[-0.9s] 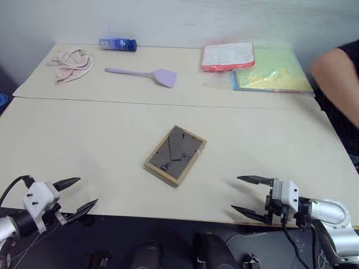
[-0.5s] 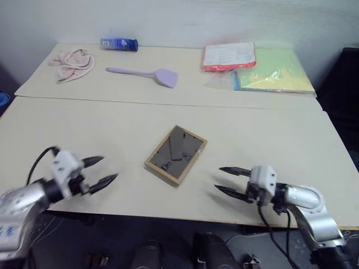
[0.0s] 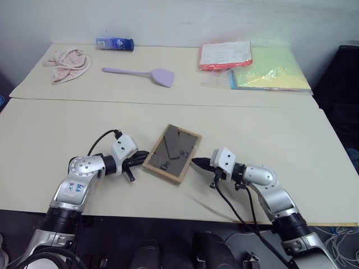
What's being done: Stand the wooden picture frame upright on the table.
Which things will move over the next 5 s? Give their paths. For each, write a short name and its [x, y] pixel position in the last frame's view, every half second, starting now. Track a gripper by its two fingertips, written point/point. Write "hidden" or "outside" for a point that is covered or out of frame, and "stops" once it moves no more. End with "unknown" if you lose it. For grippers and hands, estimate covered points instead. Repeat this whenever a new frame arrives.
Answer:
wooden picture frame: [173, 154] [173, 154] [174, 153] [175, 153] [176, 151] [176, 144] [178, 140] [178, 143] [177, 151] [176, 148] [181, 147]
left gripper: [149, 152]/[149, 155] [151, 163]/[152, 166] [150, 156]/[151, 159] [147, 169]/[147, 169] [163, 165]/[165, 163] [167, 160]/[169, 157] [168, 160]/[170, 157] [165, 160]/[168, 157] [164, 163]/[166, 160] [160, 157]/[162, 149] [145, 155]/[150, 159]
right gripper: [192, 159]/[192, 161] [194, 154]/[194, 156] [195, 159]/[195, 161] [197, 164]/[197, 166] [195, 166]/[195, 167] [200, 152]/[197, 160] [182, 132]/[178, 150] [191, 129]/[189, 156] [201, 131]/[199, 157] [190, 136]/[190, 149] [193, 142]/[191, 157]

